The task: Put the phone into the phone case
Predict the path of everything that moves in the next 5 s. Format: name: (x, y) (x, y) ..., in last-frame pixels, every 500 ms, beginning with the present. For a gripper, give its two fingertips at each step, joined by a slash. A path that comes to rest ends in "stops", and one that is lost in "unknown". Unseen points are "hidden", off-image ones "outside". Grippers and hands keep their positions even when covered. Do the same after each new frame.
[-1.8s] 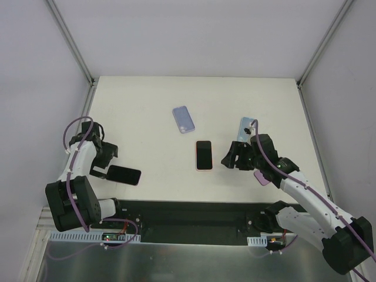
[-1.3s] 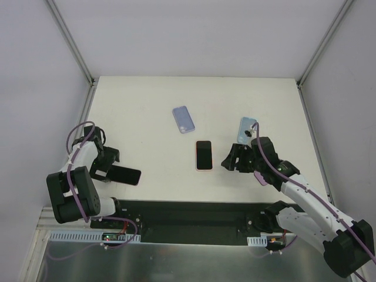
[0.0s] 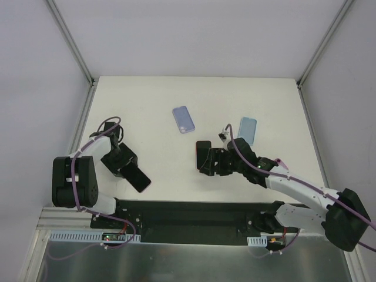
black-screen phone with purple edge: (135, 176) (159, 172) (163, 172) (173, 169) (194, 163) (209, 163) (225, 163) (228, 164) stops
lavender phone case: (183, 119) (183, 119) (183, 119) (183, 119) (183, 119) (183, 119) (183, 119) (177, 117) (164, 128) (161, 133) (161, 133)
robot's left gripper: (126, 175)/(137, 165) (152, 168)/(163, 160) (155, 166)/(166, 158) (154, 153)/(168, 144) (154, 127)/(168, 120) (182, 110)/(188, 108) (180, 109)/(183, 108) (168, 118)/(171, 117) (159, 144)/(167, 142) (147, 132)/(157, 130) (150, 136)/(156, 135)
robot's right gripper: (200, 170)/(212, 169) (167, 169)/(177, 168) (166, 172)/(167, 172) (174, 173)/(174, 173) (204, 167)/(204, 167) (223, 170)/(223, 170) (230, 170)/(230, 170) stops

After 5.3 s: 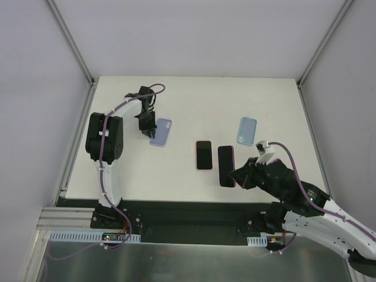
black-screen phone with purple edge: (227, 166) (223, 167) (215, 166) (201, 160) (184, 153) (173, 154) (171, 157) (171, 157) (171, 157) (172, 159) (176, 162)
lavender phone case: (161, 133) (164, 140) (171, 157) (173, 160) (173, 160) (173, 160) (173, 160) (173, 160) (173, 160) (173, 160) (176, 163)
robot's left gripper: (152, 137)/(154, 137) (157, 147)/(158, 147) (163, 167)/(164, 167) (163, 159)/(170, 158) (155, 162)/(156, 161) (161, 160)/(162, 159) (163, 159)/(163, 159) (163, 159)/(163, 159) (161, 160)/(166, 157) stops
robot's right gripper: (230, 173)/(231, 173) (227, 173)/(227, 173) (218, 172)/(219, 172) (206, 164)/(206, 164) (182, 157)/(182, 157) (176, 157)/(176, 157) (174, 160)/(174, 160) (174, 161)/(174, 161) (175, 161)/(175, 161) (175, 165)/(178, 165) (178, 165)/(183, 166)

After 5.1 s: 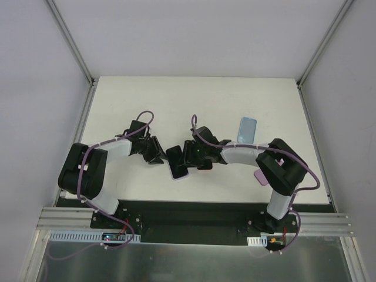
robot's right gripper: (178, 165)/(184, 166) (180, 163)/(193, 165) (178, 164)/(191, 165) (174, 162)/(186, 164) (174, 162)/(183, 165) stops

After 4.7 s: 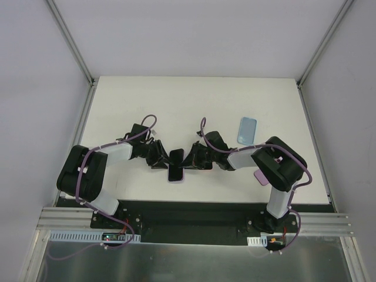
black-screen phone with purple edge: (176, 165) (176, 165) (175, 165) (179, 163) (187, 153) (191, 153) (194, 153) (196, 154) (196, 159) (197, 167) (196, 171)
lavender phone case: (176, 166) (176, 166) (175, 166) (179, 164) (187, 153) (191, 153) (194, 153) (196, 154) (196, 159) (197, 167) (196, 171)
robot's left gripper: (168, 166)/(173, 163) (168, 167)/(172, 164) (168, 167)/(172, 164) (166, 162)/(173, 158) (172, 153)/(179, 150) (188, 155)/(190, 154) (191, 153)/(192, 153) (193, 153)/(193, 153) (193, 155)/(193, 155) (194, 165)/(194, 165) (194, 169)/(194, 169)
robot's right gripper: (180, 166)/(180, 166) (178, 164)/(181, 166) (177, 167)/(180, 168) (181, 167)/(181, 167) (193, 154)/(193, 154) (196, 155)/(196, 155) (196, 159)/(198, 159) (196, 171)/(198, 170) (198, 172)/(200, 172) (204, 159)/(212, 157) (204, 160)/(207, 158)

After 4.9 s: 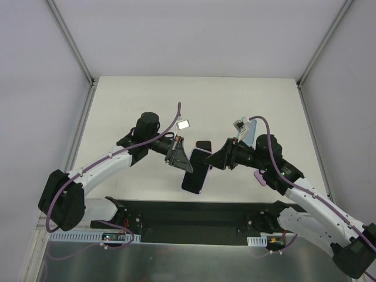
black-screen phone with purple edge: (196, 171) (197, 169) (199, 172) (199, 170) (199, 169) (200, 167) (188, 159) (177, 153) (175, 158) (175, 156) (175, 154)
lavender phone case: (196, 171) (197, 169) (199, 172) (199, 170) (199, 169) (200, 167) (188, 159) (177, 153) (175, 158) (175, 156) (175, 155)
robot's left gripper: (194, 169)/(194, 169) (195, 167)/(195, 168) (196, 171)/(196, 171) (195, 173)/(195, 173) (196, 170)/(197, 170) (197, 167)/(197, 167) (186, 153)/(187, 152) (174, 153)/(175, 152) (172, 158)/(173, 157) (173, 153)/(175, 151) (165, 152)/(174, 147)
robot's right gripper: (204, 160)/(208, 158) (206, 157)/(207, 157) (202, 156)/(207, 154) (201, 156)/(204, 155) (203, 164)/(211, 162) (206, 164)/(206, 164) (210, 165)/(222, 166) (219, 167)/(233, 167) (226, 169)/(241, 167) (228, 170)/(243, 169) (232, 167)/(249, 167)

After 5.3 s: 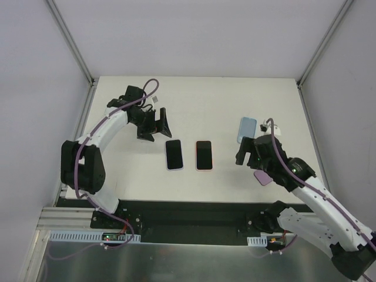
light blue phone case: (247, 131) (247, 131) (247, 131) (244, 133) (232, 142) (213, 158) (214, 166) (223, 176) stops
robot's left gripper: (155, 140)/(172, 136) (150, 152)/(167, 149) (151, 150)/(167, 148) (153, 149)/(167, 147) (166, 145)/(177, 143) (187, 140)/(196, 141) (195, 146)/(203, 148) (204, 155)/(208, 160) (191, 146)/(201, 153) (164, 128)/(182, 138) (149, 132)/(170, 140)
robot's right gripper: (238, 155)/(259, 159) (242, 133)/(260, 136) (248, 140)/(257, 142) (252, 141)/(252, 141) (239, 140)/(239, 140) (223, 150)/(223, 150) (223, 158)/(223, 158) (224, 161)/(224, 161) (234, 146)/(238, 145) (238, 169)/(243, 175) (237, 179)/(241, 187)

